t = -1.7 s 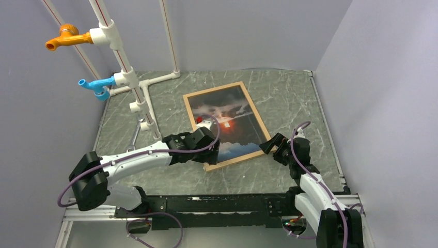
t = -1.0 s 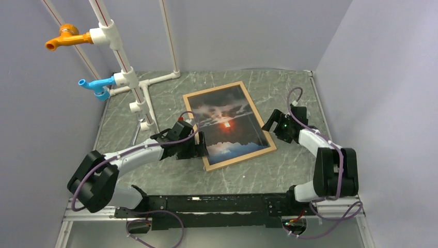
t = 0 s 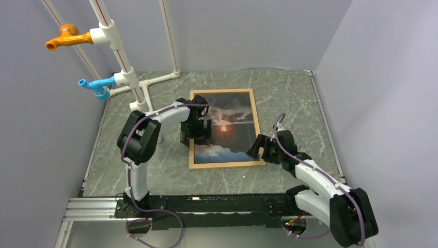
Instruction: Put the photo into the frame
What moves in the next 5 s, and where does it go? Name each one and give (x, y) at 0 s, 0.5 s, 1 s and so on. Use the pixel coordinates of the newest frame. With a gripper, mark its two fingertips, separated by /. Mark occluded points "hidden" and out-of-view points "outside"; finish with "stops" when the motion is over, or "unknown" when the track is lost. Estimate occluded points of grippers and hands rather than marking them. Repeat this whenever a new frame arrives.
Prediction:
wooden frame with sunset photo: (224, 128) (226, 129) (231, 127) (246, 123) (243, 130) (242, 136) (241, 134) (242, 131) (244, 128) (245, 125) (245, 123)
robot's left gripper: (192, 147)/(210, 146) (192, 145)/(210, 145) (194, 143)/(212, 145) (211, 119)/(228, 121) (208, 113)/(226, 116) (206, 122)/(223, 126) (208, 123)/(226, 129) (195, 153)/(214, 155) (203, 157)/(215, 158) (202, 144)/(208, 145) (189, 130)/(206, 133)
robot's right gripper: (247, 153)/(262, 157) (246, 156)/(261, 161) (246, 155)/(262, 162) (245, 159)/(258, 167) (224, 177)/(236, 186) (225, 177)/(238, 185) (224, 169)/(236, 177) (218, 163)/(229, 170) (232, 144)/(242, 150) (274, 131)/(283, 144) (293, 135)/(302, 151)

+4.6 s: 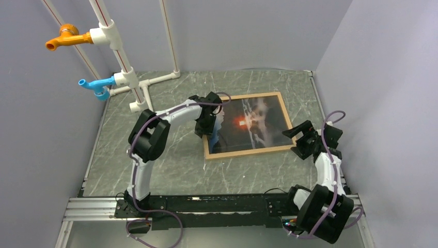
wooden frame with sunset photo: (246, 125) (245, 122) (245, 119) (244, 116) (244, 114) (244, 113) (244, 113) (244, 113) (244, 113) (244, 114) (245, 117)
robot's left gripper: (202, 138)/(208, 139) (187, 137)/(206, 140) (195, 158)/(213, 158) (194, 146)/(212, 145) (206, 132)/(223, 131) (207, 133)/(223, 129) (210, 131)/(218, 130) (201, 132)/(215, 130) (201, 142)/(217, 142) (208, 140)/(224, 141) (208, 142)/(225, 143)
robot's right gripper: (283, 132)/(291, 147) (296, 133)/(305, 150) (287, 129)/(295, 144) (275, 141)/(283, 154) (257, 154)/(264, 166) (258, 146)/(266, 158) (264, 131)/(276, 142) (262, 130)/(277, 138) (242, 139)/(257, 137) (244, 145)/(255, 142) (241, 147)/(248, 145)

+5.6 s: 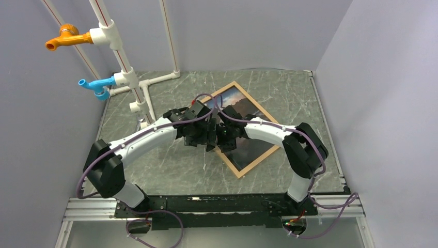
wooden frame with sunset photo: (238, 126) (238, 126) (238, 126) (238, 126) (235, 129) (226, 131) stops
robot's left gripper: (197, 145)/(215, 144) (227, 131)/(240, 127) (197, 144)/(212, 141) (197, 146)/(212, 142) (202, 137)/(216, 133) (192, 126)/(207, 124) (192, 129)/(210, 129) (189, 133)/(209, 139) (143, 151)/(163, 147) (136, 148)/(157, 142) (135, 138)/(155, 134)
robot's right gripper: (207, 150)/(221, 151) (235, 129)/(250, 134) (269, 122)/(286, 129) (267, 116)/(282, 123) (262, 128)/(276, 135) (247, 143)/(261, 149) (248, 141)/(263, 147) (254, 132)/(271, 137) (262, 132)/(278, 137) (270, 131)/(286, 137) (274, 132)/(291, 136)

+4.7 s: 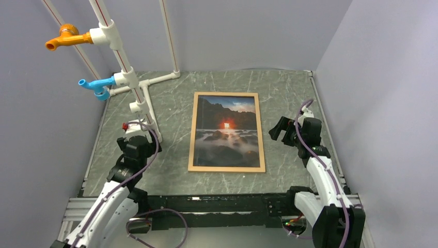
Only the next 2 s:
white pipe stand with taps: (125, 71) (124, 71) (122, 67) (121, 63) (120, 62)
robot's left gripper: (135, 145)/(155, 140) (137, 134)/(156, 133) (138, 129)/(157, 129) (135, 122)/(154, 123) (136, 120)/(155, 122)
robot's right gripper: (270, 131)/(287, 136) (278, 132)/(296, 136) (283, 129)/(301, 133) (284, 120)/(302, 123) (281, 127)/(300, 129)

